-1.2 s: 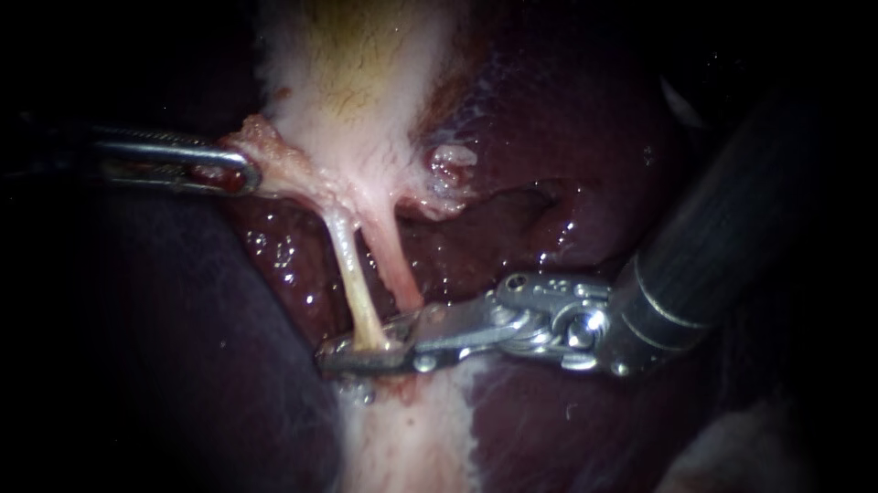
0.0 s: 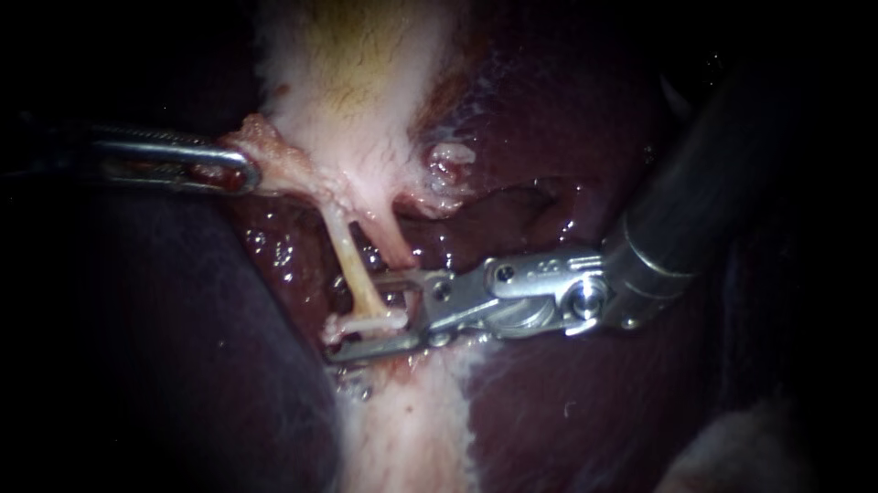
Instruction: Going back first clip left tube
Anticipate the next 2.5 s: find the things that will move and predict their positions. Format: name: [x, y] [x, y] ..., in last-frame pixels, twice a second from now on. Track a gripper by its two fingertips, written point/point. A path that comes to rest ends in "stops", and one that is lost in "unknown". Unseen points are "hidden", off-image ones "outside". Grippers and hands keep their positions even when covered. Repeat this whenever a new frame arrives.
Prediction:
white surgical clip: [365, 326] [364, 326] [364, 326] [366, 326] [377, 328] [388, 331]
gallbladder tissue with two tubes: [357, 137] [357, 137] [357, 137] [359, 137] [372, 141] [387, 145]
left gripper: [258, 168]/[257, 181] [256, 168]/[255, 180] [254, 167]/[253, 180] [256, 167]/[255, 179] [281, 168]/[279, 180] [318, 177]/[316, 190]
right gripper: [333, 285]/[328, 356] [401, 269]/[399, 346] [469, 254]/[470, 336] [524, 241]/[528, 327] [530, 240]/[536, 326] [531, 240]/[538, 326]

